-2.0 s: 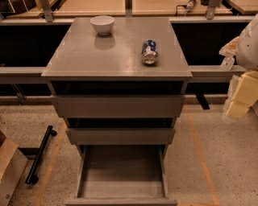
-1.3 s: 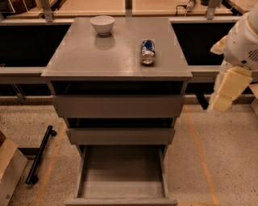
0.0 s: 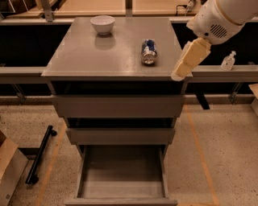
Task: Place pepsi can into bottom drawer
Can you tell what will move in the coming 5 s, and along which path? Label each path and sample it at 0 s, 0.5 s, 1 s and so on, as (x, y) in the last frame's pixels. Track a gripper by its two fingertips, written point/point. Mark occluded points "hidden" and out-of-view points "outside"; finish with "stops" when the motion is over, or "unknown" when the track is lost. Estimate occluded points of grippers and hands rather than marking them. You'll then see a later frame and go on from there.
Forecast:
blue pepsi can: (149, 52) (149, 52) (149, 52) (149, 52) (148, 52) (148, 52) (148, 52) (148, 51) (145, 47) (142, 43) (147, 44)
robot gripper with yellow fingers: (176, 79)/(176, 69) (163, 69)/(163, 61) (150, 59)/(150, 52) (141, 53)/(141, 47) (141, 55)/(141, 49) (138, 56)/(138, 48) (134, 57)/(135, 49) (130, 56)/(131, 48) (132, 52)/(132, 45) (134, 48)/(133, 41) (140, 49)/(139, 42)

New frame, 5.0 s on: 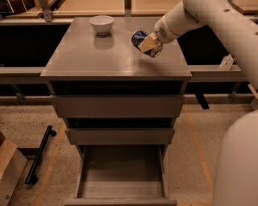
blue pepsi can: (147, 44) (156, 57) (167, 74) (183, 96) (182, 99) (173, 104) (160, 120) (152, 136) (146, 142) (141, 143) (135, 148)
robot gripper with yellow fingers: (140, 49)/(139, 42) (150, 61)/(150, 53) (162, 77)/(164, 68) (179, 100)/(181, 90) (178, 102)/(180, 92) (170, 108)/(172, 98) (158, 124)/(160, 114) (149, 140)/(151, 130) (143, 146)/(144, 136) (138, 147)/(140, 137) (133, 151)/(134, 142)

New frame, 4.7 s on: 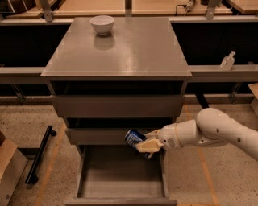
blue pepsi can: (139, 144) (133, 150) (127, 156) (122, 162) (120, 167) (120, 172) (120, 178) (121, 182) (121, 183) (121, 184) (123, 182)
robot gripper with yellow fingers: (137, 147)/(138, 138) (131, 153)/(132, 144) (125, 158)/(126, 150) (120, 164)/(121, 157) (118, 169)/(119, 161) (117, 173)/(118, 166) (118, 178)/(119, 172) (118, 182)/(119, 176) (118, 183)/(119, 177) (118, 184)/(119, 178) (120, 182)/(121, 176)

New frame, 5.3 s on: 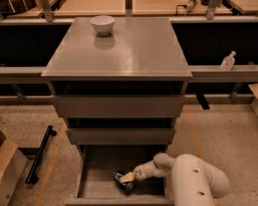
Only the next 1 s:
blue pepsi can: (123, 181) (122, 183) (119, 189)

